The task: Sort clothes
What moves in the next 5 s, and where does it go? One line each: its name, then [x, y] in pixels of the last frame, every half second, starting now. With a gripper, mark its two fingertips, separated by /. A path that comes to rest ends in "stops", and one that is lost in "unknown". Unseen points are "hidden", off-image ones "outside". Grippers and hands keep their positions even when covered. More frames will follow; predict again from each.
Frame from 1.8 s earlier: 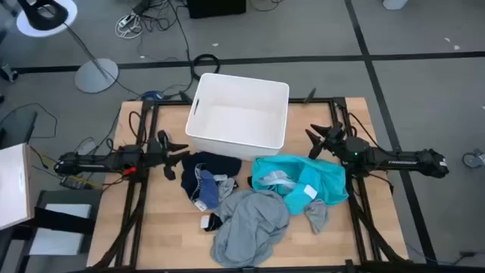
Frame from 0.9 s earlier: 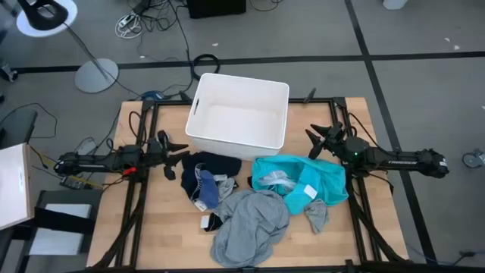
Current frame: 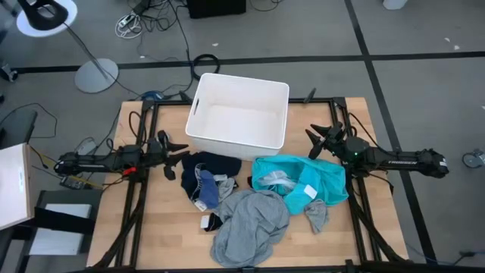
robot's right gripper: [306, 129]/[310, 125] [306, 129]/[310, 125] [306, 129]/[310, 125] [306, 129]/[310, 125] [306, 129]/[310, 125] [305, 128]/[309, 124] [326, 124]/[329, 119] [322, 167]/[323, 160] [320, 188]/[322, 180] [319, 207]/[320, 199] [322, 208]/[322, 207]

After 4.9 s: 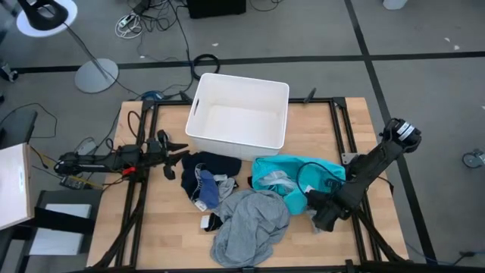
grey sock: [317, 215] [317, 215] [316, 213] [316, 210] [292, 171] [259, 117] [252, 116] [253, 123] stops
blue sock: [208, 190] [208, 190] [208, 190] [208, 190] [208, 190] [208, 190] [208, 190] [208, 190] [208, 190] [208, 189] [212, 179]
robot's left gripper: [188, 145]/[189, 151] [188, 145]/[189, 151] [188, 145]/[189, 151] [188, 145]/[189, 151] [188, 145]/[189, 151] [188, 145]/[189, 151] [187, 145]/[189, 150] [187, 146]/[188, 152] [209, 169]/[209, 175] [209, 174]/[209, 178] [216, 164]/[216, 164]
robot's right gripper: [323, 207]/[323, 206] [318, 214]/[318, 213] [315, 213]/[316, 209] [317, 202]/[317, 202] [295, 160]/[295, 160] [262, 103]/[262, 103] [255, 99]/[257, 95] [271, 97]/[275, 90] [301, 119]/[305, 113] [310, 153]/[313, 147] [293, 183]/[296, 178]

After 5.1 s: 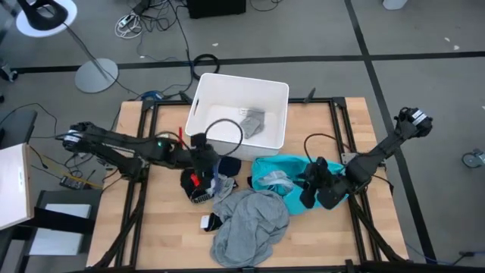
blue sock: [213, 175] [226, 118] [229, 123] [232, 129] stops
navy underwear: [208, 174] [208, 174] [208, 174] [208, 174] [208, 174] [208, 174] [208, 174] [209, 174] [214, 168] [215, 145] [216, 115]
robot's left gripper: [218, 161]/[218, 161] [221, 102]/[221, 102] [226, 95]/[227, 98] [220, 99]/[223, 106] [222, 109]/[224, 117] [213, 152]/[215, 160] [198, 163]/[201, 169] [193, 165]/[196, 169] [207, 161]/[207, 161] [203, 132]/[203, 132] [197, 78]/[197, 78]

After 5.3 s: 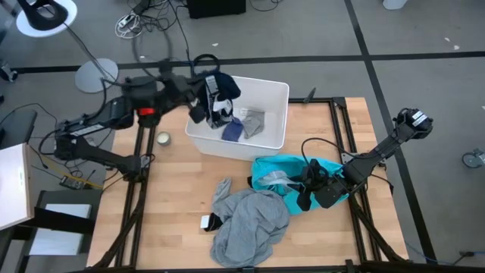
navy underwear: [218, 97] [226, 124] [227, 129] stops
black sock with white tag: [213, 222] [213, 222] [213, 222] [213, 222] [214, 222] [214, 221] [214, 180] [222, 131] [226, 113] [221, 127] [221, 127]
robot's left gripper: [207, 77]/[207, 78] [206, 95]/[210, 102] [206, 139]/[208, 147] [207, 193]/[207, 201] [208, 214]/[208, 222] [214, 216]/[215, 221] [204, 177]/[204, 177] [217, 119]/[217, 119] [220, 98]/[222, 104] [221, 113]/[223, 123] [199, 132]/[201, 142]
robot's right gripper: [288, 185]/[290, 179] [287, 185]/[289, 180] [287, 185]/[289, 180] [287, 185]/[289, 180] [287, 185]/[288, 180] [287, 186]/[289, 181] [287, 186]/[289, 181] [286, 184]/[288, 179] [287, 184]/[288, 179] [282, 169]/[284, 163] [295, 162]/[299, 153]

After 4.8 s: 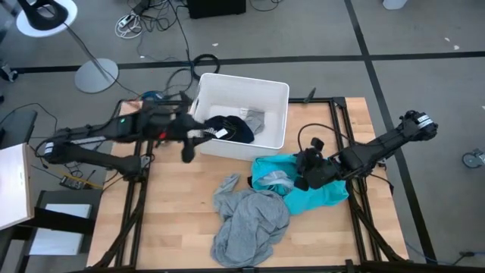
turquoise shorts: [299, 181] [299, 181] [299, 182] [299, 174] [288, 137] [259, 86] [248, 88] [252, 123] stops
robot's left gripper: [210, 127]/[212, 137] [194, 143]/[196, 154] [192, 144]/[195, 154] [194, 147]/[198, 156] [197, 150]/[201, 158] stops
robot's right gripper: [290, 162]/[293, 156] [302, 164]/[309, 151] [295, 172]/[299, 167] [297, 166]/[298, 165] [293, 115]/[293, 114] [272, 40]/[273, 38] [245, 52]/[246, 51] [244, 106]/[246, 103] [274, 114]/[278, 107] [288, 164]/[292, 155] [276, 175]/[279, 169]

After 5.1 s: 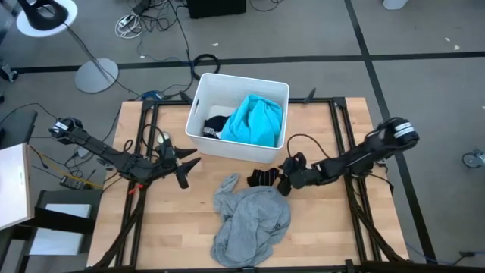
black striped sock: [262, 177] [263, 173] [265, 160] [258, 128] [266, 131] [261, 135] [261, 135] [261, 135] [261, 135] [261, 135] hidden
grey shirt: [249, 225] [249, 225] [249, 225] [249, 225] [249, 225] [249, 225] [249, 225] [249, 225] [249, 213] [249, 199] [255, 162]
robot's left gripper: [197, 150]/[201, 158] [197, 150]/[201, 158] [197, 151]/[201, 159] [199, 153]/[202, 162] [206, 162]/[208, 171] [230, 182]/[231, 193] [240, 182]/[241, 195] [244, 197]/[245, 210] [248, 204]/[248, 209] [253, 189]/[253, 190] [253, 144]/[254, 145]
robot's right gripper: [274, 174]/[278, 168] [272, 176]/[273, 176] [274, 161]/[274, 161] [270, 112]/[270, 112] [265, 112]/[270, 105] [295, 137]/[298, 128] [305, 161]/[308, 153] [310, 184]/[313, 175] [305, 205]/[310, 196] [307, 213]/[313, 206] [308, 213]/[314, 206]

